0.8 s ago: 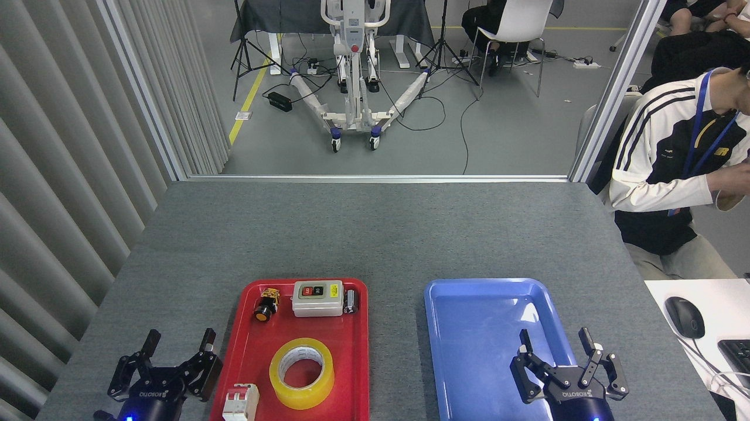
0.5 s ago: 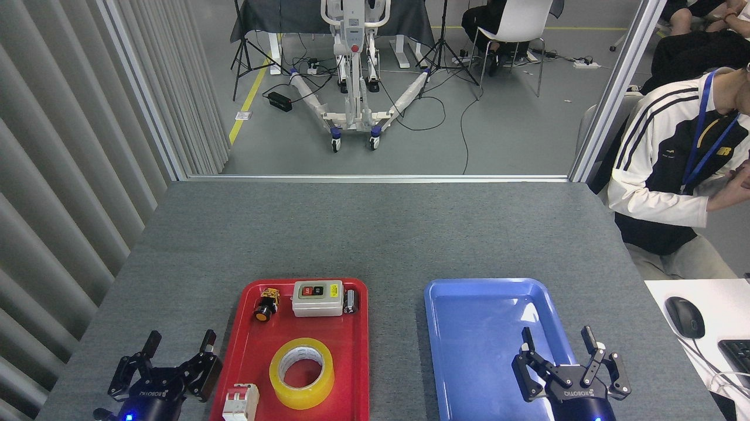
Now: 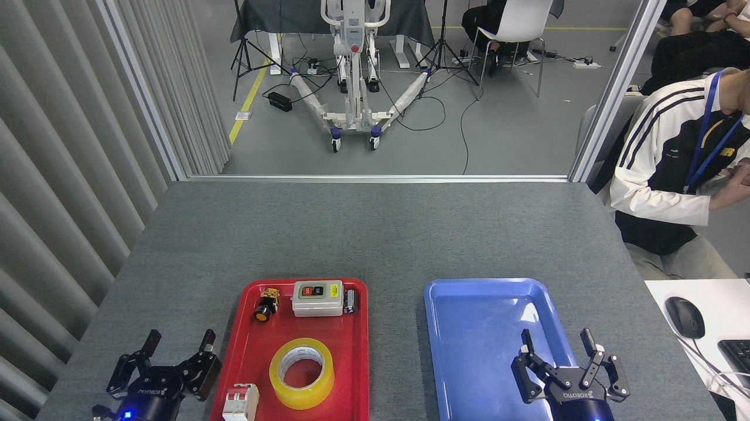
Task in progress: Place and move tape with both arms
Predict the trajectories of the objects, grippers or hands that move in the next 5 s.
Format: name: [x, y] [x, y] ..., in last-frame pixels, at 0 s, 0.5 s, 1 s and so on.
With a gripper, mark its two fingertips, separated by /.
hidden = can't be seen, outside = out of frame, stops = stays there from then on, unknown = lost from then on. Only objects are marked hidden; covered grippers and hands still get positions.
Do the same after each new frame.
yellow tape roll: [301, 373] [301, 373] [301, 373] [301, 373] [308, 373] [347, 346] [394, 329] [425, 340] [442, 364] [480, 360] [530, 347]
robot's left gripper: [162, 328]/[212, 329] [192, 299]/[238, 307] [252, 295]/[291, 310] [267, 339]/[304, 355] [289, 358]/[289, 358] [335, 328]/[335, 328] [398, 301]/[398, 301] [414, 322]/[414, 322] [406, 322]/[425, 343] [369, 288]/[389, 305] [239, 296]/[273, 305]
robot's right gripper: [580, 330]/[525, 332] [579, 331]/[524, 332] [578, 335]/[523, 336] [575, 339]/[521, 341] [574, 342]/[520, 343] [572, 343]/[518, 345] [521, 340]/[473, 361] [449, 347]/[410, 389] [410, 375]/[408, 377] [424, 369]/[424, 369] [498, 345]/[498, 345]

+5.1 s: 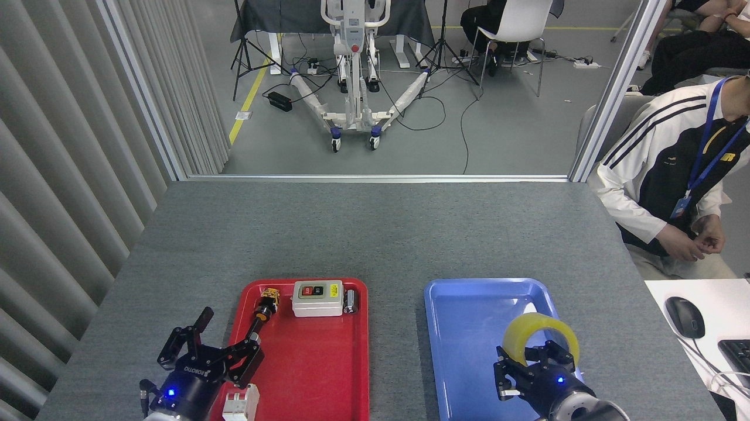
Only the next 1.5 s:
yellow tape roll: [540, 344] [534, 357] stops
robot's left gripper: [218, 305]/[262, 316] [198, 315]/[249, 323] [185, 314]/[237, 320] [177, 313]/[230, 316]
robot's right gripper: [503, 349]/[503, 349] [530, 354]/[487, 368] [551, 316]/[502, 324] [572, 321]/[521, 323]

